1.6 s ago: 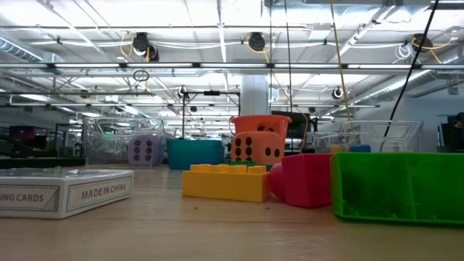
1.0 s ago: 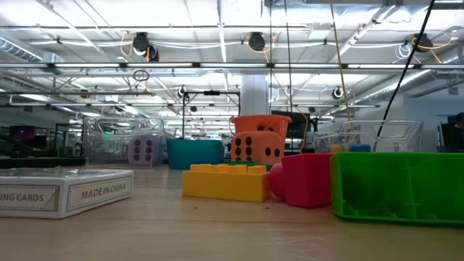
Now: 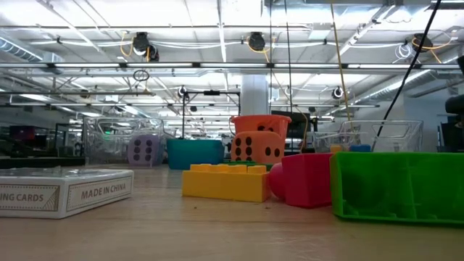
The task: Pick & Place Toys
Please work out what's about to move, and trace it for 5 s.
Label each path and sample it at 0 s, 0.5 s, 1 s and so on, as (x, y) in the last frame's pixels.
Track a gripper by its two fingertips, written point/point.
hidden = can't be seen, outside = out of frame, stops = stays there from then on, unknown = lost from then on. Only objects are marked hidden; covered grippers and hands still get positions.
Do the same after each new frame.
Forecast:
robot's right gripper: outside outside outside outside/(336, 2) outside outside outside outside outside outside outside

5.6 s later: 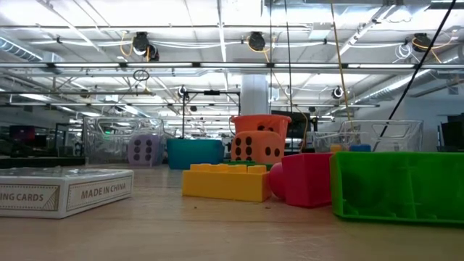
yellow toy block: hidden hidden hidden hidden hidden hidden hidden (280, 160) (283, 162) (286, 163) (289, 154)
robot's right gripper: outside outside outside outside outside outside outside outside/(256, 2) (278, 103)/(286, 115) (285, 156)/(298, 160) (295, 164)/(300, 165)

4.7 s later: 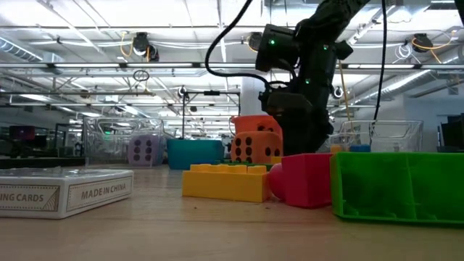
yellow toy block: (287, 164) (296, 146) (332, 123) (353, 109) hidden hidden hidden hidden hidden hidden hidden
orange foam die: (257, 149) (257, 149) (257, 149) (257, 149) (257, 149) (257, 149) (257, 149) (256, 150) (254, 150) (234, 149) (211, 148)
robot's left gripper: outside outside outside outside outside outside (136, 3)/outside (150, 24)/outside (154, 22)/outside (159, 30)/(157, 6) (161, 34)/(161, 12)
robot's right gripper: (290, 164)/(302, 167) (291, 136)/(295, 139) (337, 88)/(343, 89) (351, 130)/(359, 130) (337, 126)/(348, 128) (283, 57)/(290, 72) outside/(260, 20) (263, 84)/(272, 89) (277, 137)/(287, 138) (234, 130)/(242, 138) (231, 123)/(238, 128)

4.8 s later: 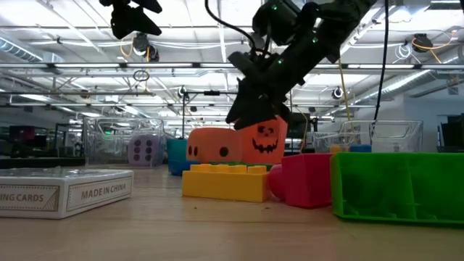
orange foam die: (214, 149) (206, 148) (196, 147) (189, 148) stops
small blue toy block: (183, 167) (177, 168) (163, 168) (149, 168) stops
robot's left gripper: (161, 34)/(161, 12) (162, 34)/(162, 12) (162, 35)/(162, 14) (163, 37)/(162, 17) (176, 62)/(172, 46) (194, 73)/(186, 67) (191, 81)/(187, 75) (177, 103)/(187, 91) (176, 127)/(189, 116) (179, 137)/(192, 127) (184, 136)/(196, 122)
robot's right gripper: (229, 122)/(236, 128) (244, 138)/(250, 140) (204, 114)/(207, 119) (214, 88)/(215, 90) (248, 85)/(248, 85) (288, 76)/(288, 76) (307, 83)/(307, 83) (294, 66)/(294, 67) stops

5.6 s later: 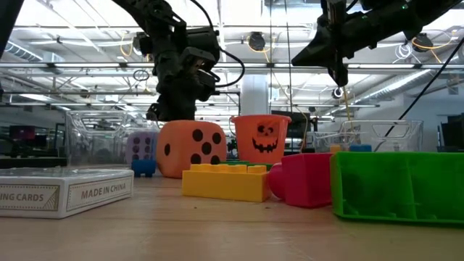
clear plastic bin: (112, 139) (112, 139) (112, 139) (114, 139) (119, 140) (124, 141) (129, 141) stops
robot's left gripper: (188, 130)/(191, 126) (182, 118)/(182, 118) (128, 83)/(129, 82) (109, 106)/(109, 105) (121, 128)/(121, 128) (138, 111)/(139, 111) (157, 63)/(157, 62) (166, 32)/(167, 27) (182, 30)/(184, 17) (188, 80)/(192, 59) (191, 90)/(193, 70)
robot's right gripper: (292, 64)/(292, 64) (292, 63)/(292, 63) (292, 63)/(292, 63) (292, 64)/(292, 64) (292, 64)/(292, 64) (292, 64)/(292, 64) (292, 64)/(292, 64) (292, 64)/(292, 64) (293, 65)/(293, 65) (295, 69)/(295, 69) (297, 72)/(297, 72)

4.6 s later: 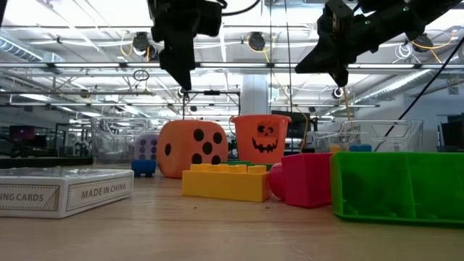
robot's left gripper: (188, 88)/(192, 68) (192, 89)/(193, 69) (198, 87)/(185, 69) (216, 82)/(190, 78) (211, 105)/(180, 103) (187, 108)/(158, 116) (166, 120)/(148, 129) (125, 116)/(97, 121) (163, 120)/(171, 100) (169, 128)/(189, 106) (169, 141)/(193, 117)
robot's right gripper: (296, 71)/(296, 71) (297, 72)/(297, 72) (298, 77)/(298, 77) (304, 87)/(304, 87) stops

